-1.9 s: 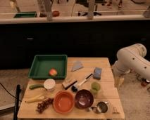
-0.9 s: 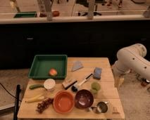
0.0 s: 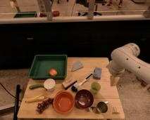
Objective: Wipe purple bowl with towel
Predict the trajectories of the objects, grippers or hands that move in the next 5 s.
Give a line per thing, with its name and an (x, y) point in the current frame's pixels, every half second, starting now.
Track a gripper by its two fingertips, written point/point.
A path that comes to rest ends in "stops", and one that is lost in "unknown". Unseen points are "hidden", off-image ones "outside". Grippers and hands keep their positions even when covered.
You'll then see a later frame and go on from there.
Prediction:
robot's right gripper: (113, 86)/(107, 70) (107, 84)/(101, 68) (104, 83)/(98, 67) (99, 81)/(92, 66) (94, 80)/(87, 65) (93, 79)/(86, 65) (90, 77)/(83, 64) (87, 77)/(81, 64) (86, 77)/(80, 64) (85, 77)/(79, 65) (85, 77)/(79, 65)

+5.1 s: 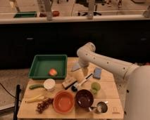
robot's right gripper: (85, 77)/(79, 65) (84, 77)/(78, 65) (86, 74)/(80, 64) (87, 73)/(79, 63) (85, 72)/(77, 62) (84, 71)/(76, 61) (83, 71)/(75, 61) (82, 71)/(74, 62) (82, 71)/(76, 63) (81, 69)/(77, 65) (80, 68)/(79, 66)

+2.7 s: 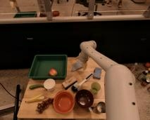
small gray-blue towel: (77, 66) (78, 66) (78, 65) (79, 65) (79, 65) (80, 65) (81, 64) (81, 64) (82, 64) (82, 63) (83, 63)
robot's right gripper: (84, 71)/(76, 61) (82, 71)/(74, 61) (82, 71)/(74, 62) (82, 70)/(76, 63) (80, 68)/(78, 66) (80, 67)/(80, 66) (82, 66)/(81, 65) (83, 64)/(82, 63) (84, 63)/(84, 62) (86, 63)/(85, 62) (87, 63)/(86, 62)

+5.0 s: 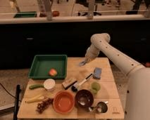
small gray-blue towel: (83, 63) (83, 66) (83, 70) (83, 73) (83, 77) (83, 80) (83, 84) (83, 87) (83, 90) (83, 94) (83, 97)
robot's right gripper: (87, 63)/(86, 62) (87, 65)/(86, 64) (87, 68)/(86, 66) (88, 72)/(87, 71) (87, 76)/(86, 75) (87, 80)/(85, 79) (87, 85)/(85, 84) (87, 89)/(86, 88) (87, 92)/(86, 91) (88, 94)/(87, 93) (89, 96)/(88, 95)

